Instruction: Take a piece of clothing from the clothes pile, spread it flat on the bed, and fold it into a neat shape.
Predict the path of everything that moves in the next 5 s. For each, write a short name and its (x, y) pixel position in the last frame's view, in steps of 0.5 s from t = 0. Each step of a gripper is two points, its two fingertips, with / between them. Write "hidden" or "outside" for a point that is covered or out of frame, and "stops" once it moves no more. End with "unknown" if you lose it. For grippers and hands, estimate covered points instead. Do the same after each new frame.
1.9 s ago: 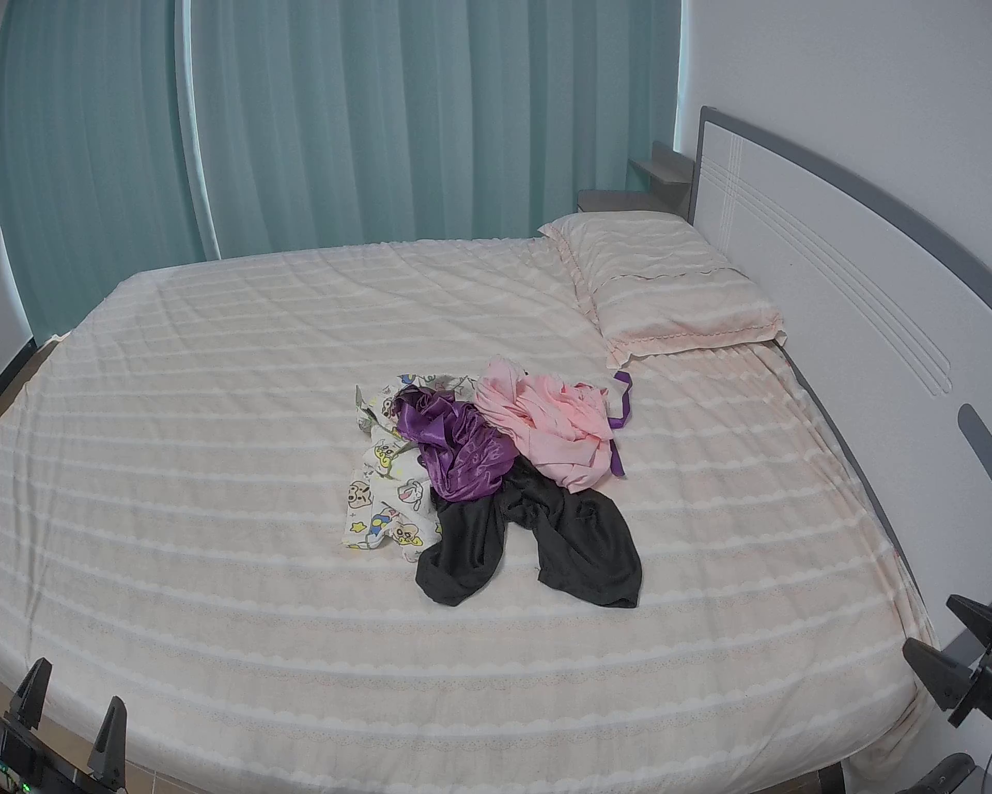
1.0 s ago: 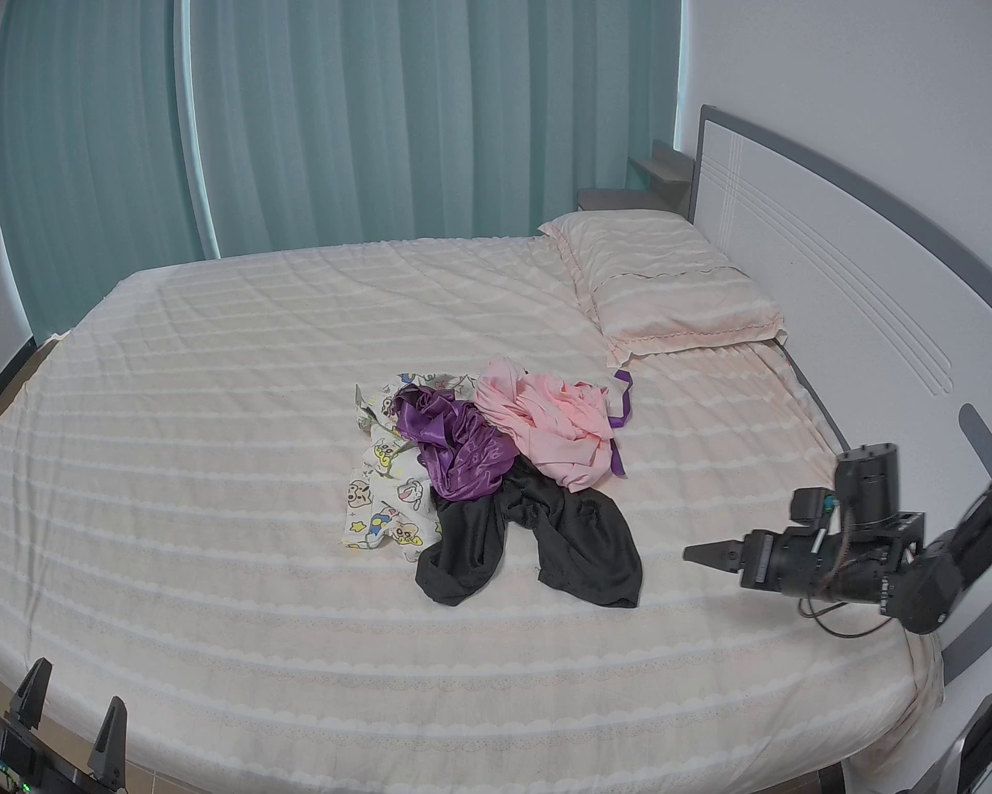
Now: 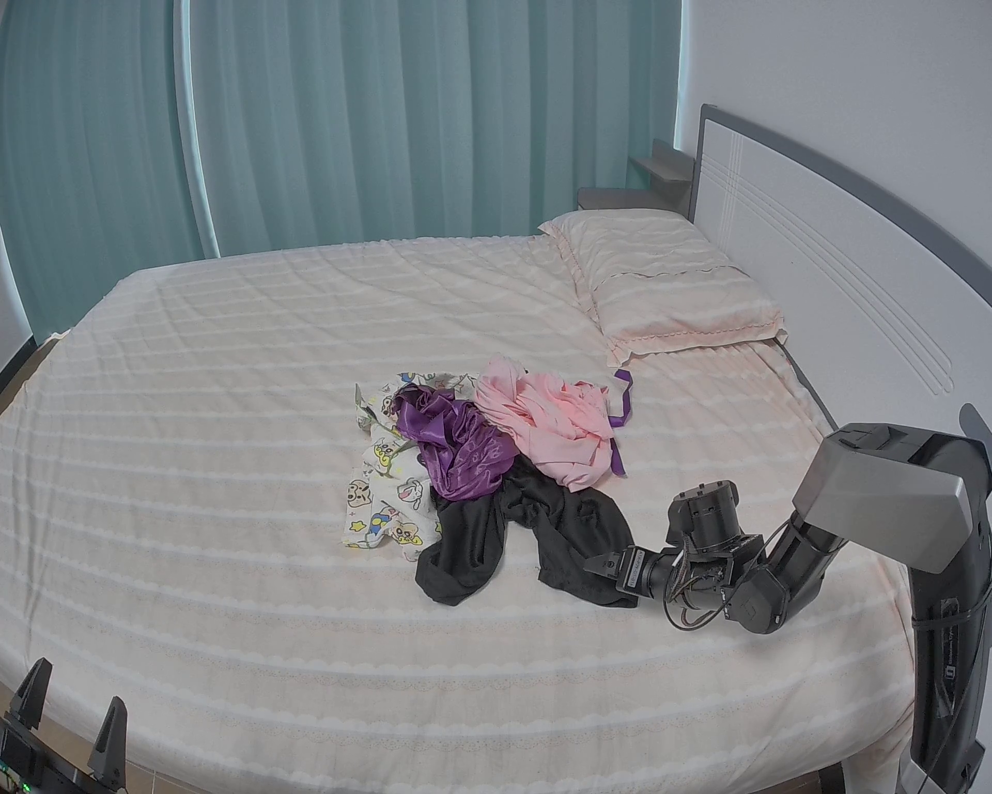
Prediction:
black T-shirt: (530, 535) (527, 536) (523, 536) (533, 540) (542, 545) (545, 547) (546, 549) (547, 549) (548, 549) (549, 549) (542, 526)
robot's left gripper: (47, 662)/(117, 698) (47, 662)/(117, 698) (47, 661)/(117, 698) (47, 661)/(117, 699) (43, 657)/(113, 695) (78, 627)/(149, 686) (199, 633)/(268, 676) (312, 613)/(387, 615) (402, 587)/(471, 575) (417, 572)/(474, 560) (442, 580)/(447, 578)
robot's right gripper: (590, 563)/(646, 581) (556, 552)/(614, 571) (591, 579)/(594, 581) (620, 575)/(623, 577) (641, 582)/(644, 584) (645, 585)/(648, 587) (645, 592)/(647, 594) (649, 590)/(651, 592) (651, 590)/(653, 592) (650, 591)/(652, 593) (643, 596)/(645, 598)

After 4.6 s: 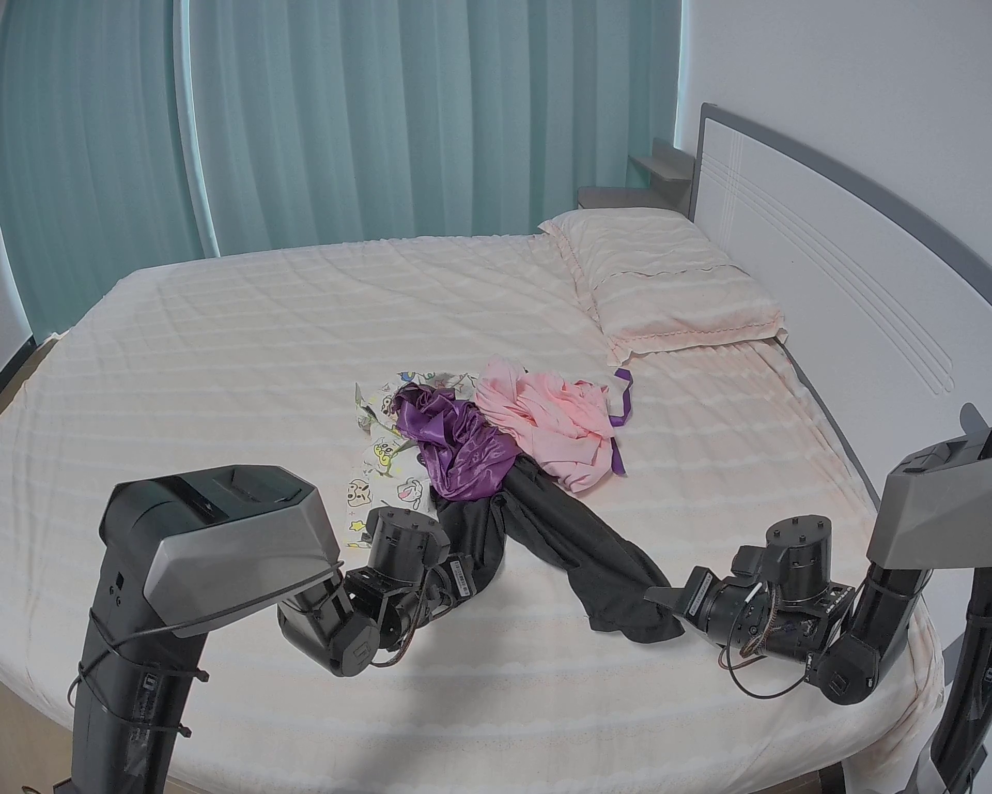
black T-shirt: (549, 549) (541, 520) (533, 491) (538, 526) (528, 555) (530, 547) (532, 542) (543, 540) (551, 542) (546, 552) (546, 556)
robot's left gripper: (431, 568)/(465, 560) (444, 572)/(448, 570) (423, 455)/(428, 452) (348, 401)/(353, 397) (344, 455)/(347, 451) (342, 485)/(345, 481) (331, 483)/(334, 478) (323, 475)/(326, 470) (312, 464)/(315, 460) (306, 458)/(308, 453) (305, 458)/(308, 453)
robot's right gripper: (650, 591)/(652, 593) (632, 591)/(634, 593) (632, 432)/(633, 434) (715, 322)/(715, 325) (685, 400)/(685, 403) (683, 413)/(684, 416) (686, 410)/(686, 413) (691, 400)/(691, 403) stops

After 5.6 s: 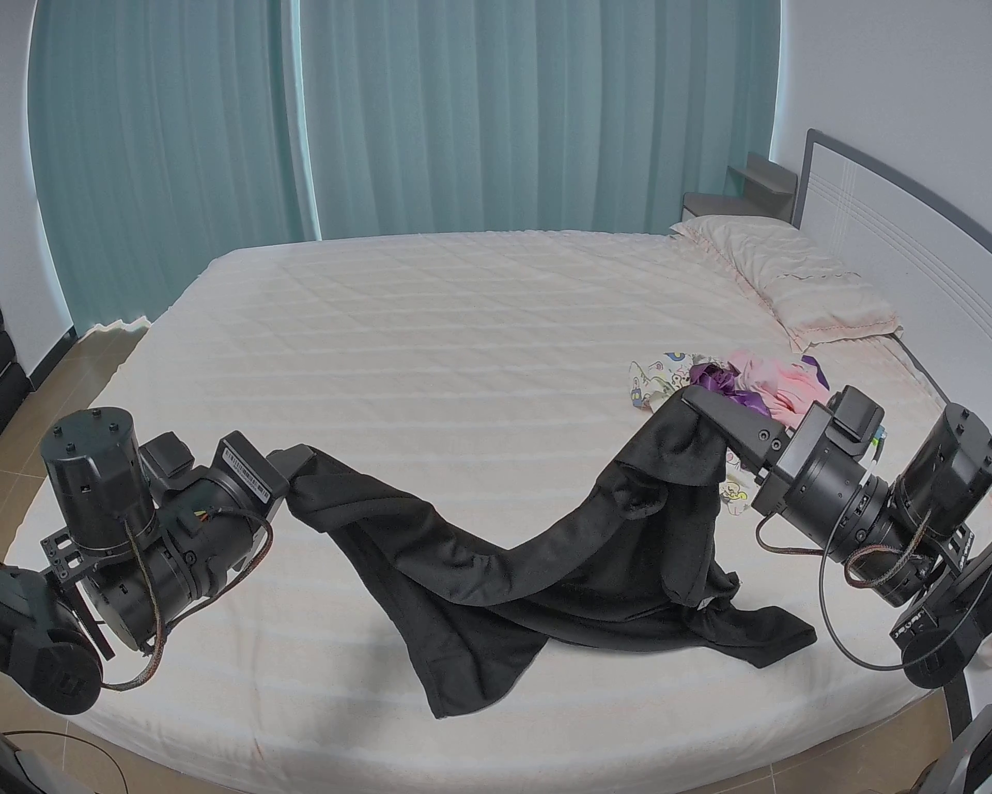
black T-shirt: (547, 558) (549, 560) (554, 573) (575, 574) (608, 538) (624, 479) (630, 506) (593, 507) (590, 555) (580, 603) (576, 614)
robot's left gripper: (303, 457)/(306, 452) (303, 458)/(306, 454) (311, 481)/(314, 477) (320, 517)/(324, 513) (265, 490)/(268, 486) (211, 399)/(213, 392) (300, 407)/(303, 401) (347, 377)/(350, 372) (381, 418)/(384, 413) (371, 477)/(406, 430) (336, 491)/(376, 434)
robot's right gripper: (692, 391)/(692, 395) (691, 392)/(691, 395) (693, 426)/(694, 429) (775, 429)/(773, 431) (924, 353)/(919, 357) outside (861, 152)/(860, 157) (786, 204)/(786, 208) (746, 271)/(746, 275) (706, 318)/(719, 349) (705, 379)/(736, 424)

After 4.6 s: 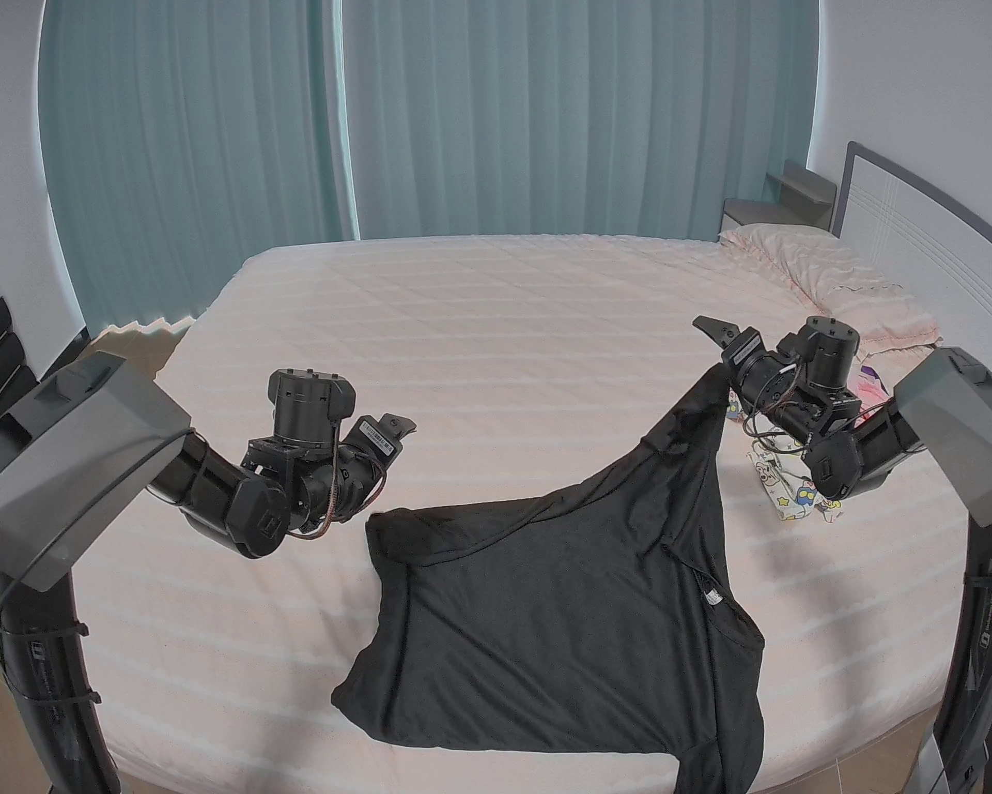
robot's left gripper: (366, 485)/(409, 428) (330, 496)/(370, 439) (311, 541)/(351, 478) (311, 558)/(342, 490) (317, 583)/(344, 514) (318, 588)/(345, 519) (314, 589)/(341, 520) (316, 595)/(344, 527) (316, 597)/(344, 530) (317, 595)/(344, 528) (317, 609)/(348, 546)
robot's right gripper: (699, 322)/(721, 369) (707, 389)/(739, 432) (723, 448)/(762, 488) (746, 410)/(781, 460) (664, 519)/(723, 540) (645, 539)/(706, 548) (694, 539)/(698, 540) (775, 514)/(777, 515) (798, 505)/(800, 507) (790, 485)/(813, 502) (810, 483)/(844, 519)

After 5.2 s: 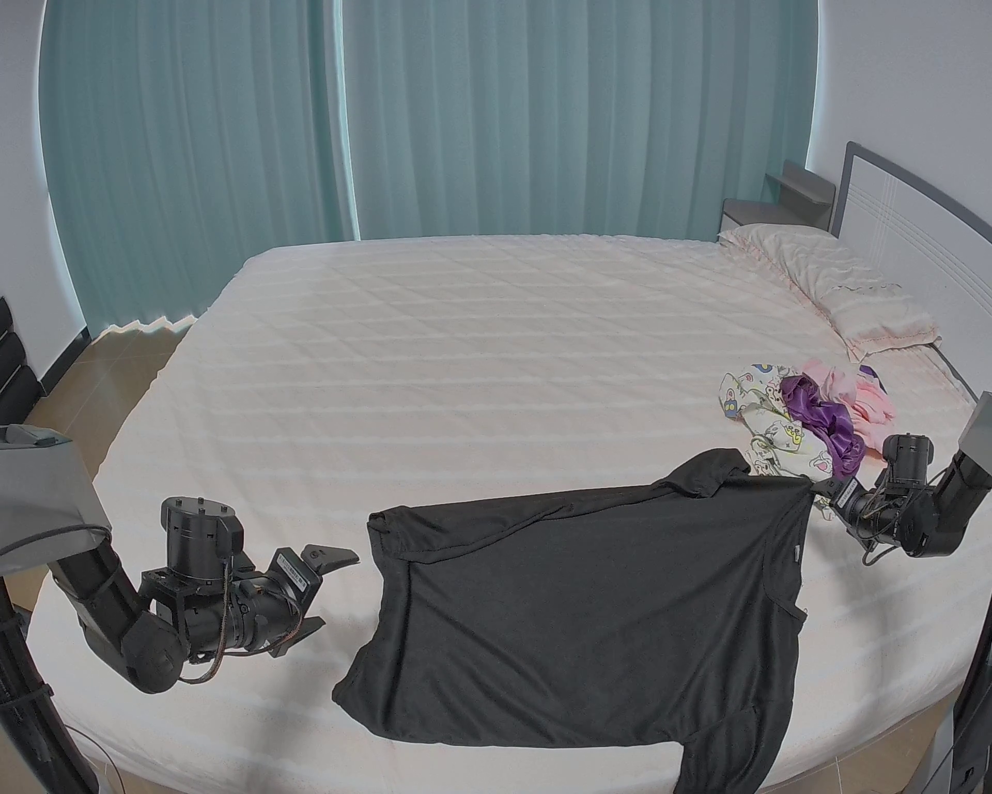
black T-shirt: (591, 609) (590, 610) (589, 601) (590, 574) (590, 563) (586, 561) (582, 564) (569, 568) (566, 569) (563, 569) (551, 571)
robot's left gripper: (321, 619)/(355, 559) (325, 629)/(361, 570) (336, 653)/(380, 602) (338, 667)/(387, 622) (340, 640)/(392, 595) (335, 637)/(389, 602) (334, 657)/(337, 656) (305, 695)/(309, 694) (273, 691)/(337, 666) (289, 596)/(347, 549) (309, 598)/(364, 547)
robot's right gripper: (817, 489)/(850, 528) (818, 490)/(849, 529) (802, 513)/(832, 561) (797, 530)/(824, 578) (788, 547)/(815, 594) stops

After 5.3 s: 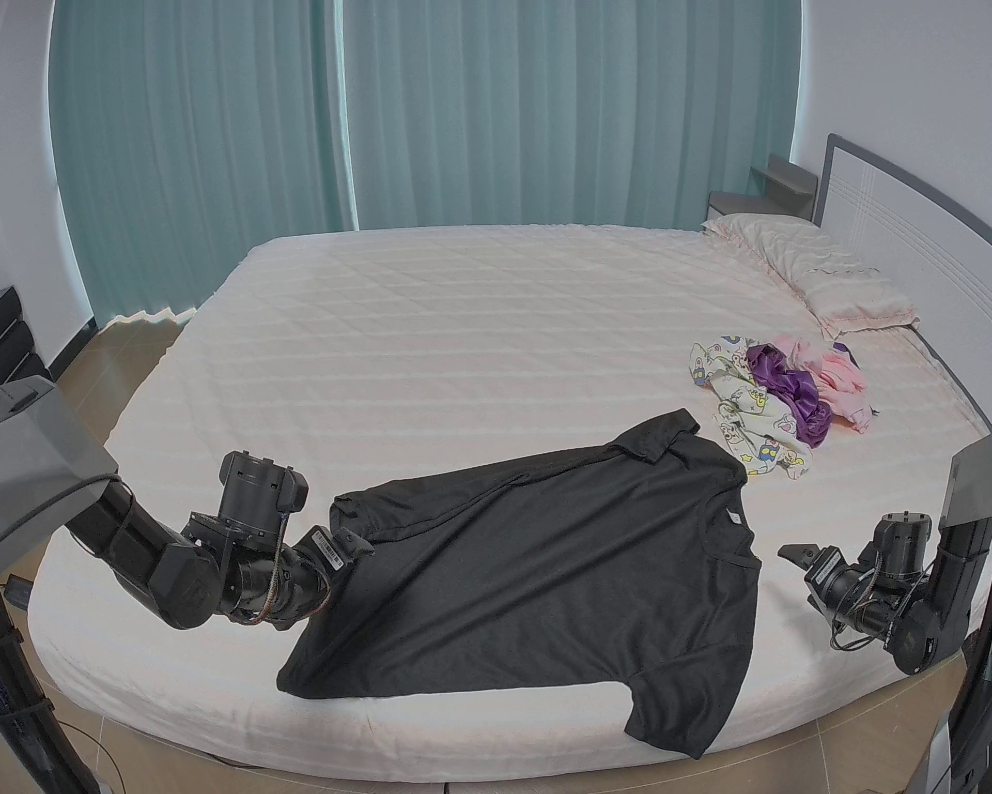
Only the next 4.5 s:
black T-shirt: (544, 572) (535, 580) (537, 595) (540, 624) stops
robot's left gripper: (314, 603)/(369, 551) (312, 599)/(364, 542) (309, 596)/(360, 539) (320, 591)/(371, 535) (340, 596)/(391, 547) (338, 608)/(392, 562) (363, 561)/(366, 558) (322, 479)/(325, 476) (329, 587)/(381, 538) (347, 611)/(403, 567)

